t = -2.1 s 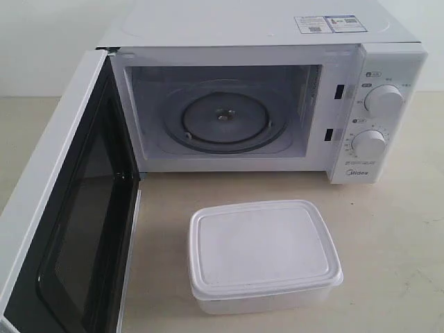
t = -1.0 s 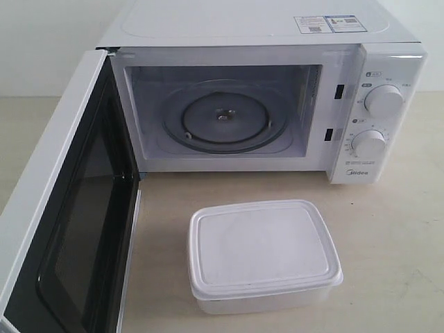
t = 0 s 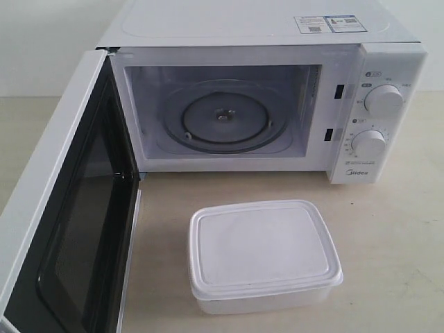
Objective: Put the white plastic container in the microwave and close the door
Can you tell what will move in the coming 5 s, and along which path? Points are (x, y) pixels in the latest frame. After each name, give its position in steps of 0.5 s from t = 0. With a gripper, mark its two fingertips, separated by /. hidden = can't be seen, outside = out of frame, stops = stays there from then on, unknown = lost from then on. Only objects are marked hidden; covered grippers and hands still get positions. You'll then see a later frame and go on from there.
robot's right gripper: outside (333, 124)/(333, 124) (322, 190)/(322, 190) (360, 137)/(360, 137) outside (398, 154)/(399, 154) outside outside (385, 256)/(388, 258) (332, 280)/(355, 308) (290, 281)/(312, 311)

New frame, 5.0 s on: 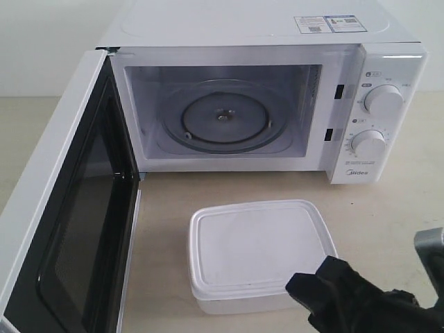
white plastic container: (264, 255) (264, 255) (256, 245) (238, 240) (235, 226) (241, 186) (231, 159) (221, 133) (221, 117) stops
robot's right gripper: (290, 281)/(312, 311) (243, 282)/(260, 313) (261, 256)/(274, 289) (256, 266)/(257, 269) (247, 252)/(248, 255) (262, 212)/(263, 215) (249, 172)/(250, 175) (236, 149)/(237, 152) (228, 128)/(229, 130) (216, 113)/(230, 143) (218, 164)/(218, 164)

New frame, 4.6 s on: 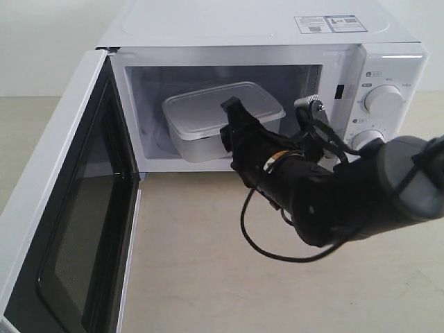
white plastic container: (223, 121) (223, 120) (222, 117) (217, 107) stops
white microwave door: (75, 212) (75, 212) (75, 212) (75, 212) (75, 212) (75, 212) (75, 212) (75, 212) (75, 212) (100, 212) (137, 212)
robot's left gripper: outside outside outside outside outside outside outside outside outside outside (87, 188)/(88, 188)
robot's right gripper: (221, 126)/(233, 151) (216, 159)/(216, 159) (195, 149)/(196, 149) (196, 126)/(196, 126) (198, 155)/(198, 154) (233, 196)/(233, 196) (285, 245)/(285, 245) (305, 290)/(306, 290) (303, 275)/(303, 275) (363, 279)/(363, 279) (359, 263)/(359, 263)

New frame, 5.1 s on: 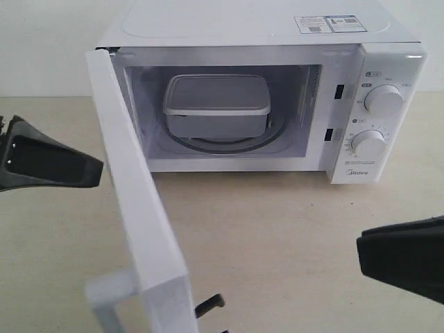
white microwave door: (142, 212) (201, 192) (220, 172) (235, 144) (231, 126) (232, 127) (231, 123) stops
robot's left gripper: (101, 177)/(102, 177) (126, 144)/(127, 143) (173, 115)/(174, 115) (185, 80)/(187, 80) (197, 55)/(198, 55) (257, 81)/(258, 82) (301, 102)/(304, 104) (311, 91)/(314, 92) (329, 70)/(331, 72) (113, 59)/(116, 62) outside
robot's right gripper: (358, 253)/(358, 253) outside outside outside outside outside outside outside outside (276, 118)/(276, 118) (312, 67)/(312, 67)

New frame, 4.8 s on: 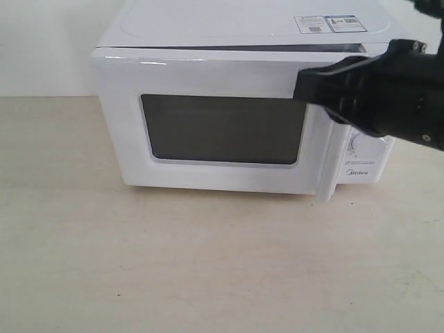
robot's right gripper: (300, 80)/(300, 80) (308, 76)/(308, 76) (301, 76)/(301, 76) (298, 85)/(298, 85) (302, 69)/(302, 69) (284, 65)/(285, 65) (290, 61)/(290, 61) (304, 47)/(304, 47) (327, 132)/(327, 132) (431, 84)/(431, 84) outside

